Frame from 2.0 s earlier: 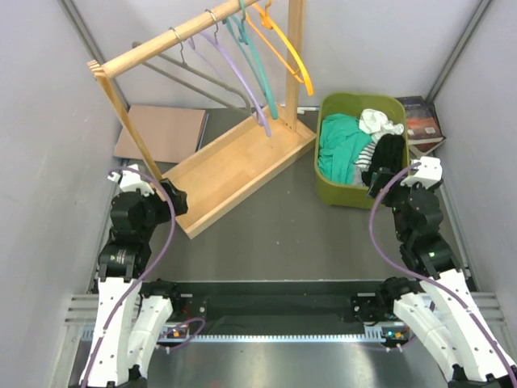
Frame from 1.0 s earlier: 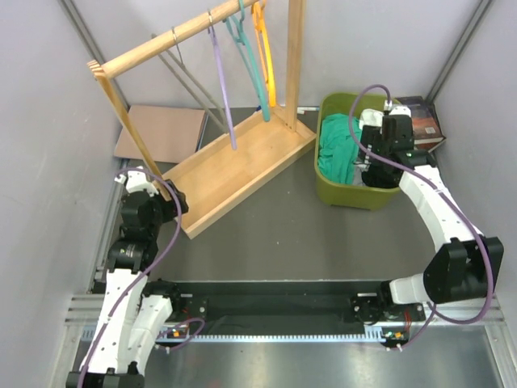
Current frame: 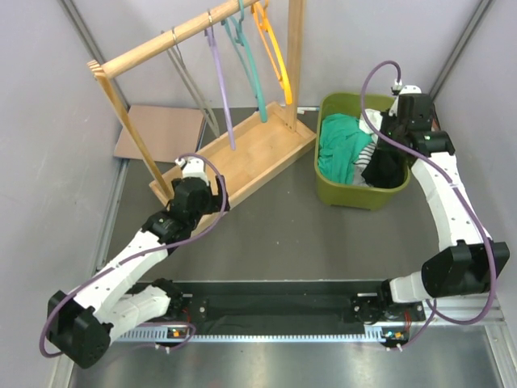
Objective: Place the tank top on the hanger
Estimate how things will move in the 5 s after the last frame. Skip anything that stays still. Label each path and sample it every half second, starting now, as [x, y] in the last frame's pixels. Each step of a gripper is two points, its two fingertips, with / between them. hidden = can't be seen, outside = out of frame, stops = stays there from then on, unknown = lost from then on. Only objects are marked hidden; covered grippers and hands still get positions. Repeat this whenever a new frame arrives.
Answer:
black tank top: [385, 158] [380, 162] [379, 163] [378, 165] [377, 159] [370, 116] [322, 139] [284, 190] [276, 210] [275, 216] [275, 216]
robot's left gripper: [197, 196]/[226, 194] [201, 180]/[230, 179] [204, 180]/[233, 180] [202, 186]/[231, 187] [196, 187]/[225, 187] [185, 189]/[215, 186] [181, 188]/[211, 184] [185, 198]/[214, 193] [218, 221]/[244, 219] [247, 245]/[271, 248] [267, 250]/[288, 251]
robot's right gripper: [381, 140]/[382, 140] [380, 56]/[380, 56] [354, 123]/[384, 127] [361, 148]/[391, 154] [378, 156]/[379, 156] [383, 73]/[383, 73] [344, 73]/[345, 73] [279, 156]/[279, 156] [256, 180]/[280, 173] [285, 219]/[307, 215] [297, 236]/[311, 235]

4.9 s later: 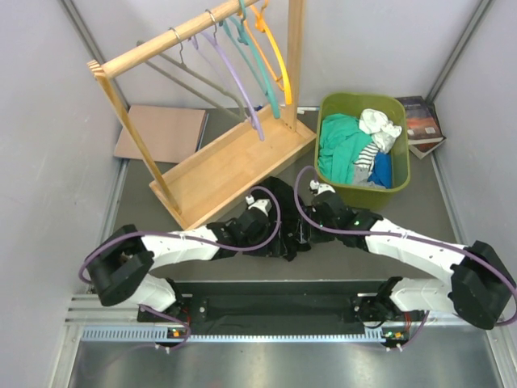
black tank top: [275, 216] [275, 216] [275, 208] [275, 202] [277, 210] [278, 215] stops
orange hanger: [271, 46] [275, 46] [275, 45] [274, 46] [272, 46] [273, 46] [273, 46] [272, 46] [275, 45] [276, 40] [292, 42]
robot's left gripper: [264, 250]/[286, 251] [279, 248]/[288, 248] [259, 233]/[259, 233] [210, 174]/[210, 174] [222, 200]/[249, 200] [211, 205]/[237, 201] [218, 200]/[244, 197] [217, 197]/[243, 193] [215, 196]/[241, 191] [214, 197]/[240, 193] [218, 199]/[244, 196]
robot's right gripper: [297, 236]/[311, 234] [299, 237]/[312, 236] [296, 229]/[296, 229] [323, 162]/[323, 162] [315, 218]/[335, 219] [323, 144]/[352, 140] [305, 78]/[331, 71] [284, 71]/[306, 65] [272, 76]/[290, 71] [280, 70]/[282, 70] [298, 47]/[302, 46]

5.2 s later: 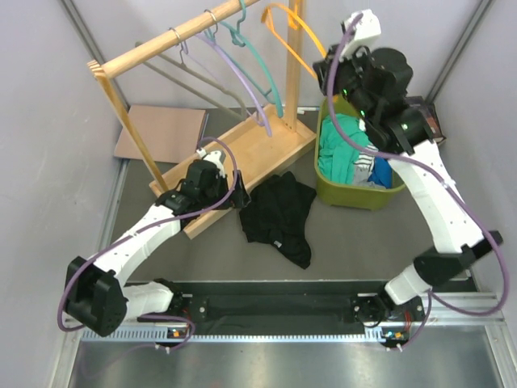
orange hanger: [301, 42] [329, 129] [330, 164] [324, 191] [310, 208] [302, 212] [295, 212] [288, 213] [282, 211] [277, 207] [275, 205]
teal hanger: [246, 60] [247, 60] [250, 59] [255, 57] stops
robot's left gripper: [224, 200]/[249, 198] [229, 216]/[250, 216] [234, 216]/[254, 216] [244, 207]/[248, 207] [238, 204]/[238, 204] [231, 206]/[231, 206] [234, 205]/[234, 205] [233, 202]/[233, 202] [248, 208]/[248, 208] [262, 200]/[270, 207] [249, 180]/[267, 196]
robot's right gripper: [315, 64]/[318, 63] [345, 149]/[348, 148] [344, 196]/[346, 195] [346, 210]/[348, 209] [340, 230]/[342, 228] [338, 234]/[340, 232] [330, 231]/[332, 229] [322, 234]/[324, 232] [315, 229]/[317, 227] [311, 225]/[312, 223] [309, 224]/[310, 222]

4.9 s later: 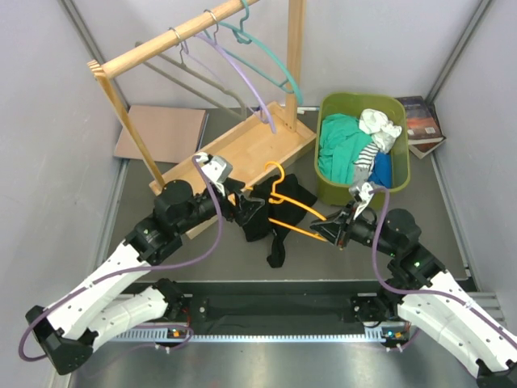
orange hanger: [276, 205] [271, 206] [267, 206] [263, 205] [255, 201] [247, 197] [246, 198] [246, 200] [246, 200] [241, 196] [239, 197]
robot's left gripper: [245, 184]/[263, 200] [263, 179]/[281, 193] [262, 177]/[278, 186] [270, 184]/[271, 185] [256, 177]/[257, 177] [254, 172]/[256, 173] [253, 179]/[255, 180] [254, 180]/[255, 181] [254, 181]/[255, 181] [247, 175]/[249, 176] [246, 177]/[248, 177]
robot's right gripper: [310, 224]/[311, 222] [306, 223]/[307, 222] [301, 224]/[302, 222] [300, 223]/[301, 221] [309, 216]/[325, 204] [283, 256]/[294, 242] [272, 258]/[287, 249] [264, 252]/[278, 246] [266, 245]/[267, 245] [293, 243]/[294, 243] [317, 235]/[317, 235]

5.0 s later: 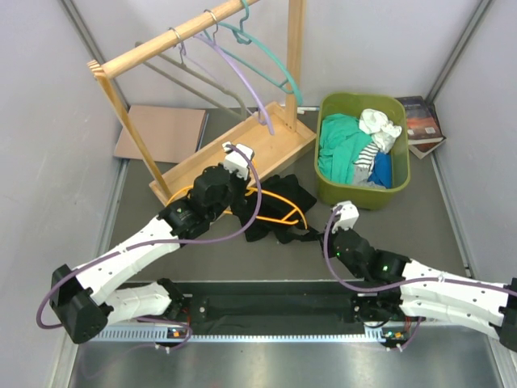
black tank top: [274, 209] [275, 209] [275, 209] [272, 209] [268, 209] [269, 211] [272, 215] [272, 215] [265, 212] [242, 208] [209, 178]
orange hanger: [239, 197] [239, 198] [239, 198] [243, 201] [248, 204] [253, 207] [256, 212] [256, 211] [255, 199] [218, 174] [174, 122]
robot's left gripper: [247, 176]/[248, 177] [248, 177]/[249, 177] [248, 177]/[249, 178] [255, 181]/[256, 182] [254, 181]/[255, 182] [261, 187]/[262, 188] [265, 191]/[266, 192] [257, 180]/[275, 203] [210, 175]/[238, 194] [199, 205]/[226, 217] [200, 214]/[227, 227]
robot's right gripper: [318, 234]/[319, 233] [319, 230]/[319, 230] [309, 228]/[309, 228] [291, 208]/[291, 208] [267, 217]/[267, 217] [283, 215]/[301, 196] [284, 235]/[296, 217] [281, 224]/[282, 223] [283, 210]/[284, 208] [248, 188]/[249, 187] [207, 141]/[208, 139]

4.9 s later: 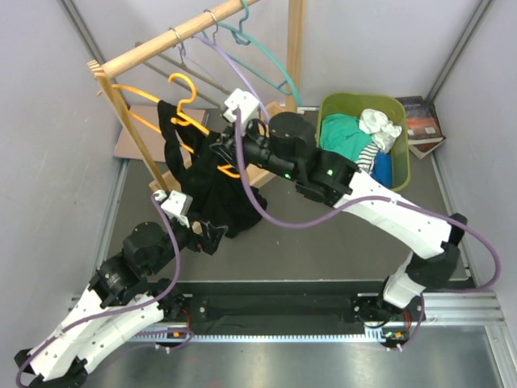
black tank top: [209, 179] [203, 172] [192, 163] [193, 162] [195, 163] [200, 163] [199, 163] [198, 163] [198, 162] [192, 157] [178, 149]
orange hanger: [177, 123] [152, 114] [134, 95] [138, 95] [144, 97] [160, 99] [161, 99] [159, 99] [159, 99] [156, 99] [147, 96]
robot's left gripper: [200, 214]/[226, 226] [205, 216]/[230, 229] [205, 216]/[231, 229] [205, 216]/[230, 229] [205, 216]/[231, 229] [202, 215]/[228, 227] [207, 233]/[234, 233] [217, 233]/[242, 230] [222, 227]/[240, 224] [240, 198]/[241, 198] [203, 176]/[212, 174]
robot's right gripper: [212, 144]/[214, 142] [187, 131]/[188, 130] [172, 111]/[173, 110] [173, 111]/[175, 110] [173, 121]/[181, 112] [179, 130]/[203, 99] [241, 171]/[266, 140] [287, 198]/[312, 174] [300, 208]/[324, 187] [300, 214]/[325, 195] [299, 215]/[324, 196]

